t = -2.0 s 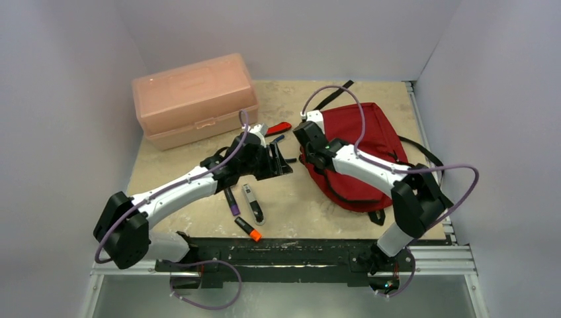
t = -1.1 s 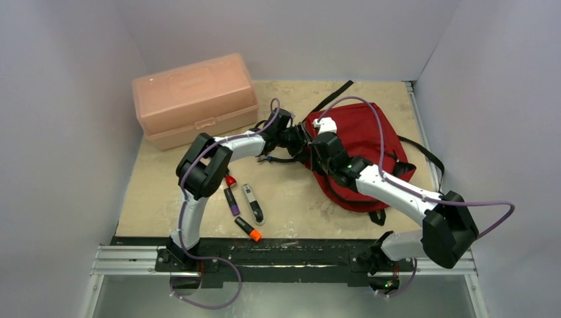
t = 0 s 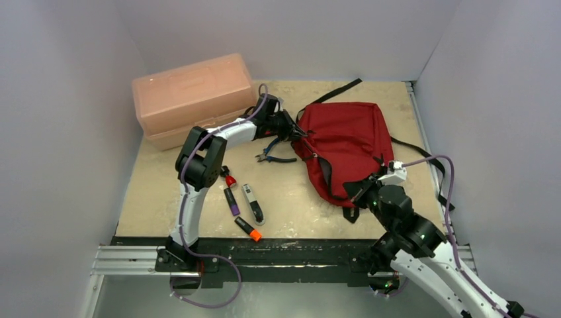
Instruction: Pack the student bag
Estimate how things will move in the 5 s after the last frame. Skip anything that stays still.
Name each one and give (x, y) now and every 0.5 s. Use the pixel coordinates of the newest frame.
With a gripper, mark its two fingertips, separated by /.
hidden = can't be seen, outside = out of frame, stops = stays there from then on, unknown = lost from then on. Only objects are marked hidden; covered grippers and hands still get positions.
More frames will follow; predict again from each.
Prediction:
robot's left gripper: (306, 136)/(306, 136) (301, 143)/(305, 137) (284, 144)/(296, 137) (294, 184)/(304, 184) (311, 185)/(323, 184) (323, 198)/(335, 190) (324, 197)/(334, 189) (343, 165)/(343, 165) (348, 153)/(348, 153) stops
robot's right gripper: (343, 183)/(343, 183) (325, 187)/(327, 188) (313, 193)/(328, 195) (319, 182)/(335, 186) (327, 157)/(348, 163) (356, 172)/(375, 187) (358, 175)/(376, 190) (364, 186)/(375, 198) (346, 182)/(361, 193) (337, 161)/(349, 169) (328, 176)/(344, 185)

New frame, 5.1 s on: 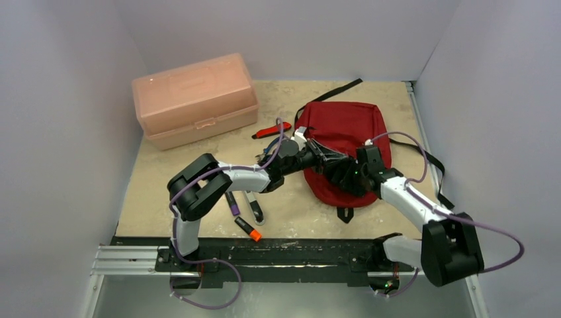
robot's left gripper: (346, 157)/(346, 157) (343, 176)/(348, 169) (313, 204)/(323, 198) (328, 202)/(337, 193) (321, 199)/(324, 195) (307, 204)/(316, 201) (297, 196)/(307, 196) (289, 181)/(297, 175) (300, 180)/(308, 172) (305, 176)/(311, 170) (306, 176)/(311, 170)
robot's right gripper: (328, 181)/(344, 190) (329, 201)/(344, 211) (338, 202)/(338, 202) (344, 200)/(345, 200) (343, 209)/(351, 213) (362, 164)/(383, 172) (355, 146)/(372, 151) (308, 163)/(321, 162) (315, 163)/(324, 162) (313, 187)/(319, 184) (313, 187)/(315, 185)

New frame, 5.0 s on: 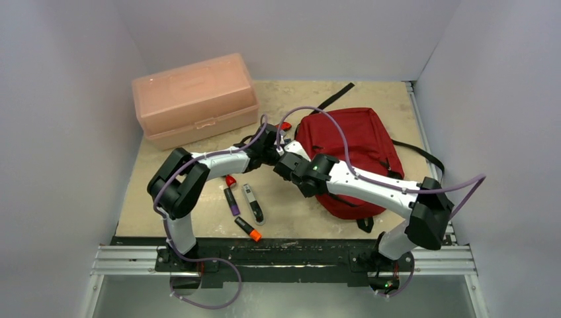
robot's left gripper: (306, 176)/(311, 170) (312, 175)/(318, 169) (315, 159)/(315, 159) (300, 151)/(307, 148) (309, 178)/(323, 166) (320, 175)/(320, 175) (309, 177)/(309, 177) (293, 173)/(306, 170) (350, 186)/(357, 205) (364, 191)/(366, 196) (357, 198)/(357, 198)
robot's right gripper: (313, 187)/(315, 186) (316, 186)/(316, 186) (323, 193)/(323, 193) (330, 198)/(330, 198) (329, 193)/(329, 193) (342, 195)/(342, 195) (386, 189)/(386, 189) (397, 177)/(397, 177) (393, 177)/(393, 177) (391, 179)/(391, 179) (403, 180)/(403, 180)

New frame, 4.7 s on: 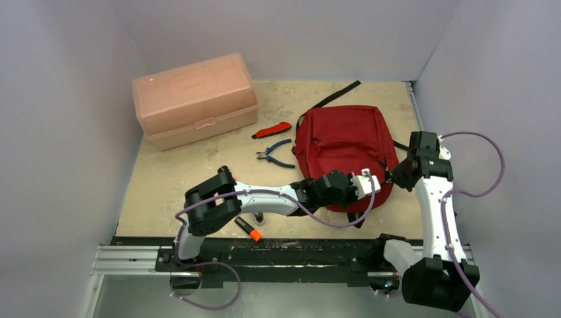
red backpack: (345, 157) (344, 163) (344, 169) stops
robot's left gripper: (363, 193)/(363, 193) (356, 201)/(356, 201) (349, 219)/(349, 219) (353, 221)/(353, 221) (353, 222)/(353, 222) (353, 222)/(353, 222) (354, 222)/(354, 222) (354, 223)/(354, 223) (352, 217)/(357, 228) (376, 199)/(387, 223) (376, 212)/(376, 212)
robot's right gripper: (396, 180)/(396, 180) (402, 176)/(402, 176) (423, 142)/(423, 142) (392, 161)/(408, 176) (384, 186)/(390, 190) (386, 189)/(395, 193) (386, 191)/(392, 194) (392, 182)/(392, 182) (390, 173)/(390, 173) (391, 179)/(391, 179) (392, 180)/(392, 180)

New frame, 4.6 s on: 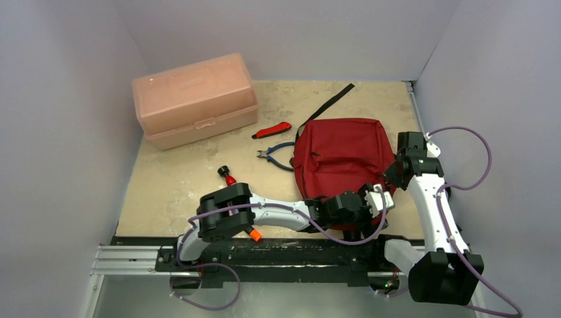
robot's left gripper: (377, 204)/(386, 225) (374, 213)/(374, 213) (365, 214)/(365, 214) (365, 219)/(365, 219) (359, 217)/(368, 241) (294, 156)/(311, 164) (289, 173)/(303, 175) (295, 189)/(306, 188) (303, 187)/(304, 187) stops
robot's right gripper: (392, 180)/(392, 180) (392, 178)/(392, 178) (386, 173)/(386, 173) (389, 167)/(389, 167) (391, 145)/(407, 156) (343, 148)/(352, 152) (332, 165)/(334, 166) (330, 162)/(337, 164) (304, 149)/(315, 147) (308, 153)/(310, 152) (319, 148)/(319, 148)

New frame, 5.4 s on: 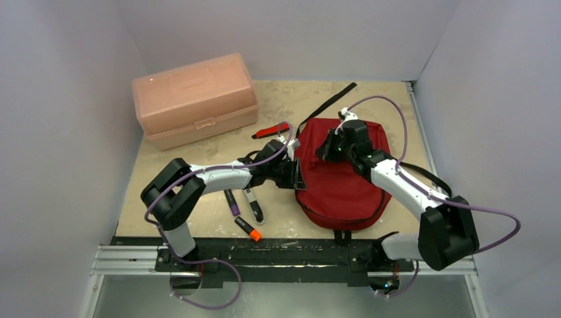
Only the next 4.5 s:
grey and black stapler: (253, 204) (253, 204) hidden hidden hidden hidden hidden (301, 155) (338, 160) (382, 167)
robot's left gripper: (301, 188)/(305, 188) (291, 183)/(304, 185) (222, 174)/(242, 174) (201, 177)/(223, 176) (197, 179)/(219, 177) (198, 180)/(220, 178) (199, 181)/(221, 179) (222, 173)/(242, 174) (314, 136)/(328, 148) (347, 143)/(359, 152)
robot's right gripper: (316, 152)/(316, 152) (305, 167)/(313, 169) (278, 186)/(290, 182) (238, 215)/(253, 207) (245, 216)/(260, 207) (249, 213)/(264, 205) (258, 214)/(264, 210) (282, 180)/(289, 179) (365, 158)/(372, 162) (383, 165)/(390, 169)

